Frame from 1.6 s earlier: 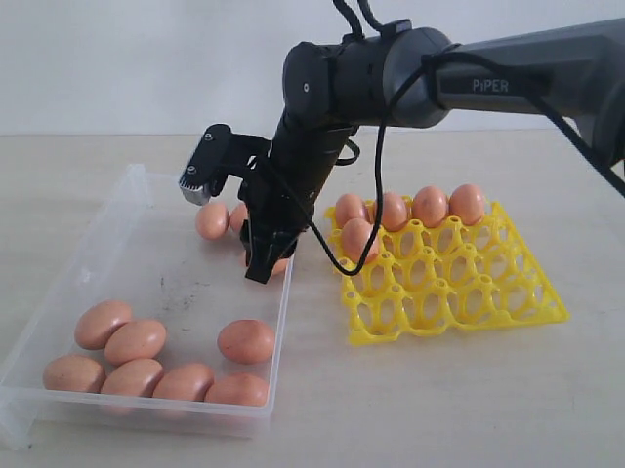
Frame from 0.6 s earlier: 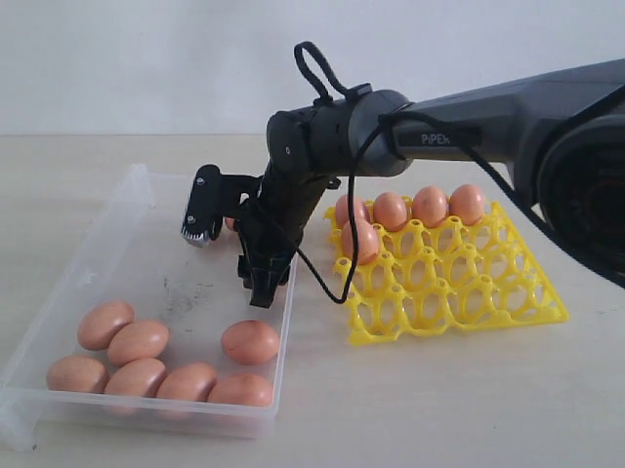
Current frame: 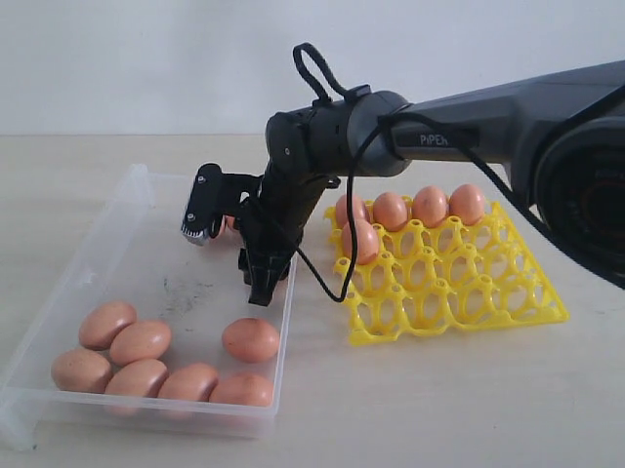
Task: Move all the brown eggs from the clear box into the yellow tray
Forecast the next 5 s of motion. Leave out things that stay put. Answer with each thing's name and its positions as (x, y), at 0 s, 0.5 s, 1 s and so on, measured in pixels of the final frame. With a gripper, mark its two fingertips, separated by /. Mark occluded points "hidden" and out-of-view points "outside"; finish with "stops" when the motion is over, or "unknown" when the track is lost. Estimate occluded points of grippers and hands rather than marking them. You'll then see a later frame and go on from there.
brown egg: (270, 267) (264, 220) (257, 172) (268, 128) (424, 95) hidden hidden hidden hidden (429, 208) (410, 221)
robot's right gripper: (256, 283)/(261, 251) (228, 244)/(245, 217) (198, 175)/(225, 154) (243, 139)/(272, 120) (391, 103)/(424, 87) (588, 93)/outside (386, 59)/(421, 54) (478, 149)/(518, 136) (410, 94)/(448, 80) (401, 202)/(419, 195) (388, 214)/(404, 205)

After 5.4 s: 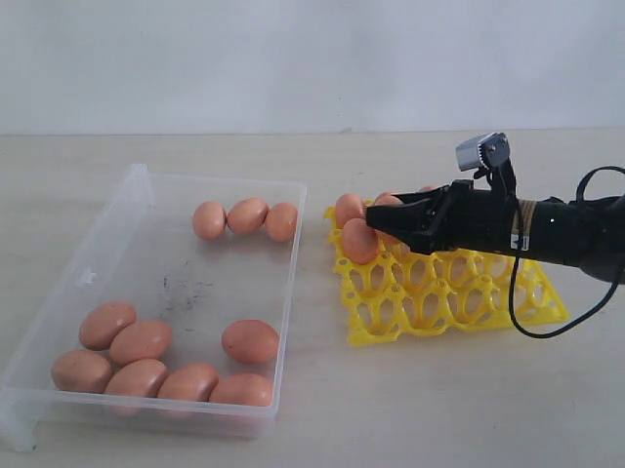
brown egg: (389, 219) (394, 225) (396, 230) (399, 234) stops
brown egg: (250, 341) (250, 341) (250, 341) (250, 341) (250, 341) (250, 341) (250, 341) (250, 341) (251, 341) (247, 314) (218, 195)
robot's right gripper: (368, 215)/(385, 204) (373, 220)/(391, 210) (372, 222)/(393, 211) (375, 177)/(397, 165) (287, 185)/(287, 185) (202, 210)/(202, 210) (383, 99)/(383, 99) (251, 259)/(252, 257) (236, 357)/(248, 308) (240, 359)/(250, 324) (172, 222)/(200, 194)

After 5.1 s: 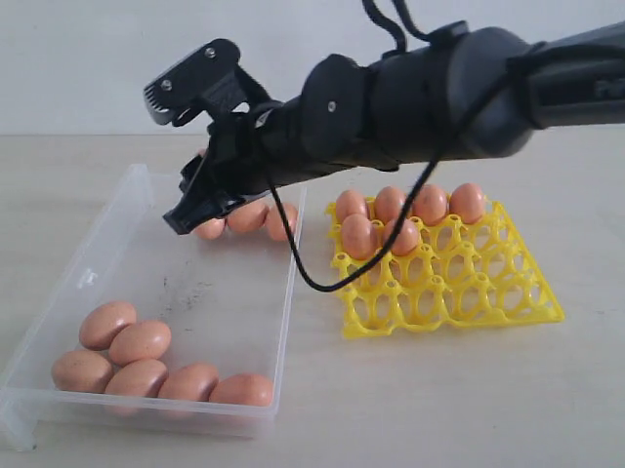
brown egg: (212, 171) (302, 134) (392, 148) (419, 172) (446, 196) (448, 209) (441, 215) (438, 225) (437, 231) stops
robot's right gripper: (183, 197)/(213, 169) (237, 130)/(278, 106) (392, 135)/(432, 122) (451, 155)/(479, 148) (425, 191)/(448, 183) (422, 206)/(444, 198) (413, 215)/(436, 204) (411, 199)/(445, 186) (370, 150)/(398, 134) (229, 116)/(229, 116) (318, 141)/(318, 141)

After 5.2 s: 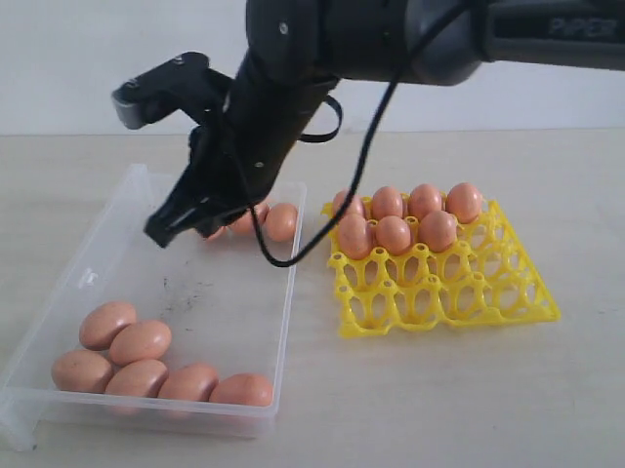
brown egg: (141, 342) (141, 342) (144, 340) (147, 338) (149, 333) (154, 296) (127, 204) (98, 134) (180, 46) (429, 93) (543, 168)
brown egg: (107, 325) (107, 325) (104, 325) (100, 326) (100, 323) (105, 321) (170, 319) (243, 313) (262, 310) stops
brown egg: (136, 384) (136, 384) (135, 385) (135, 387) (139, 384) (144, 381) (149, 380) stops
robot's right gripper: (207, 227)/(207, 227) (139, 300)/(152, 287) (116, 357)/(116, 297) (140, 370)/(135, 314) (148, 364)/(141, 310) (150, 343)/(154, 304) (97, 213)/(124, 182) (39, 84)/(86, 67) (94, 35)/(149, 26) (407, 99)/(452, 91) (537, 151)/(568, 144)

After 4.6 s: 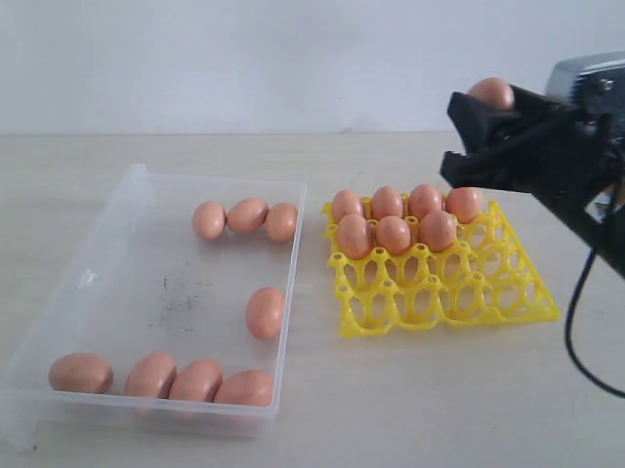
brown egg: (491, 104) (556, 183) (511, 206) (497, 205) (486, 211) (481, 223) stops
robot's right gripper: (446, 103)/(489, 95) (531, 174)/(559, 167) (490, 200)/(511, 193) (467, 200)/(487, 193) (464, 205)/(483, 196) (460, 223)/(479, 215) (456, 223)/(482, 212) (472, 155)/(501, 146) (292, 184)/(293, 184) (293, 147)/(293, 147) (240, 156)/(240, 156)

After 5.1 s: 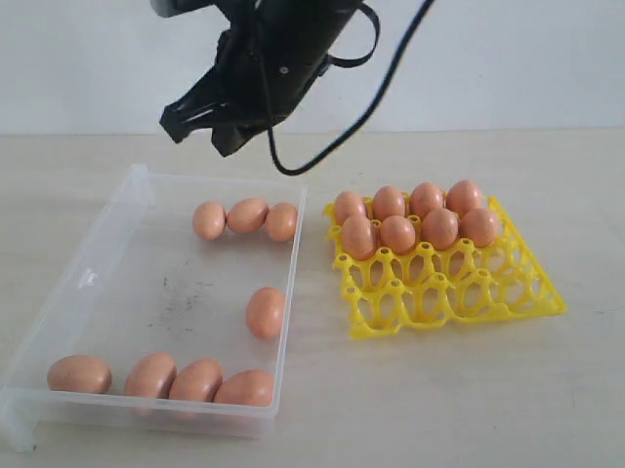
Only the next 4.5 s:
brown egg: (209, 220) (209, 220) (210, 217) (214, 215) (220, 215) (199, 181) (137, 151) hidden hidden (64, 86)
brown egg: (247, 215) (247, 215) (248, 213) (243, 231) (231, 254) (271, 262) stops
brown egg: (150, 380) (150, 380) (155, 372) stops
robot's right gripper: (220, 148)/(220, 148) (196, 192)/(220, 184) (186, 205)/(229, 194) (192, 225)/(233, 212) (199, 227)/(231, 215) (172, 189)/(205, 174) (59, 164)/(101, 148) (20, 20)/(73, 9) outside (26, 104)/(65, 60)

